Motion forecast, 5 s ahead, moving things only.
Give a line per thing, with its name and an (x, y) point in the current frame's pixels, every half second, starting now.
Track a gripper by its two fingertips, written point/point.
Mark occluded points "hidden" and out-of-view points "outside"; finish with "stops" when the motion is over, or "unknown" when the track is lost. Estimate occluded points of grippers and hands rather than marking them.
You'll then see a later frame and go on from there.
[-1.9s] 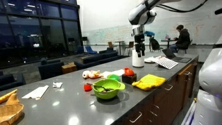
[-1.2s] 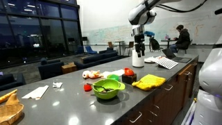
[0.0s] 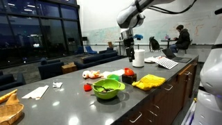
black spoon: (100, 87) (100, 87) (100, 87) (100, 87) (100, 87) (100, 87) (100, 87) (100, 87) (100, 86) (101, 85) (100, 83)
gripper: (133, 60)/(131, 62) (121, 65)/(121, 68) (108, 73)/(109, 77) (107, 75)/(108, 79) (107, 78)/(108, 82) (105, 82)/(106, 86) (102, 85)/(102, 90) (100, 88)/(101, 92) (99, 89)/(99, 91) (99, 90)/(99, 90) (98, 88)/(98, 88)

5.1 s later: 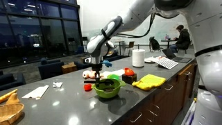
black spoon: (100, 82) (99, 75) (100, 69) (102, 67) (103, 66) (105, 69) (107, 73) hidden hidden hidden hidden
gripper: (98, 87)/(98, 87) (97, 80)/(97, 80) (99, 73)/(99, 73) (97, 69)/(97, 69) (99, 68)/(99, 68) (102, 71)/(102, 71) (104, 76)/(104, 76) (104, 77)/(105, 78) (104, 77)/(107, 80) (104, 75)/(107, 77) (105, 71)/(109, 74)

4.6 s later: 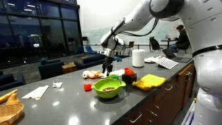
large green bowl: (108, 88) (108, 88) (108, 88) (108, 88) (108, 88) (108, 88) (108, 88) (108, 88) (106, 89) (104, 89) (103, 85)
gripper: (103, 74)/(107, 76) (105, 71)/(109, 73) (106, 69)/(110, 71) (107, 69)/(110, 72) (106, 71)/(109, 74) (103, 75)/(108, 77) (102, 78)/(106, 81) (102, 82)/(106, 85) (95, 90)/(97, 91) (95, 91)/(96, 91) (93, 89)/(94, 90)

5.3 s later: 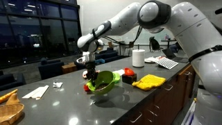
large green bowl: (102, 82) (104, 81) (109, 82) (119, 86) (127, 90) (127, 86) (124, 85) (121, 87) stops
gripper: (93, 86)/(94, 86) (91, 81)/(92, 81) (101, 81)/(101, 81) (113, 84)/(113, 84) (119, 86)/(120, 87) (120, 81)/(121, 82) (116, 79)/(116, 80) (114, 84)/(115, 84) (111, 83)/(113, 85) (110, 80)/(114, 83) (112, 73)/(116, 75)

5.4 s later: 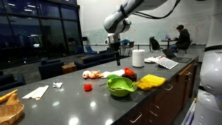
gripper: (117, 65)/(118, 67) (132, 63)/(131, 65) (144, 69)/(140, 71) (142, 70)/(139, 73) (141, 74)/(138, 77) (142, 79)/(138, 82) (145, 81)/(141, 82) (146, 83)/(141, 84) stops

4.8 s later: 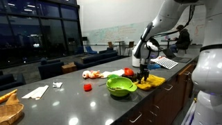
yellow knitted cloth: (149, 82) (149, 82) (148, 82) (141, 80) (135, 77) (130, 72) (126, 66) (115, 65) (106, 68) (97, 73) (89, 80)
gripper: (144, 83)/(140, 85) (143, 83)/(141, 84) (141, 83)/(141, 84) (135, 80)/(135, 80) (130, 72)/(130, 73) (129, 66)/(128, 67) (124, 58)/(123, 58) (113, 54)/(112, 55) (104, 57)/(103, 57) (93, 62)/(93, 62) (84, 68)/(83, 68)

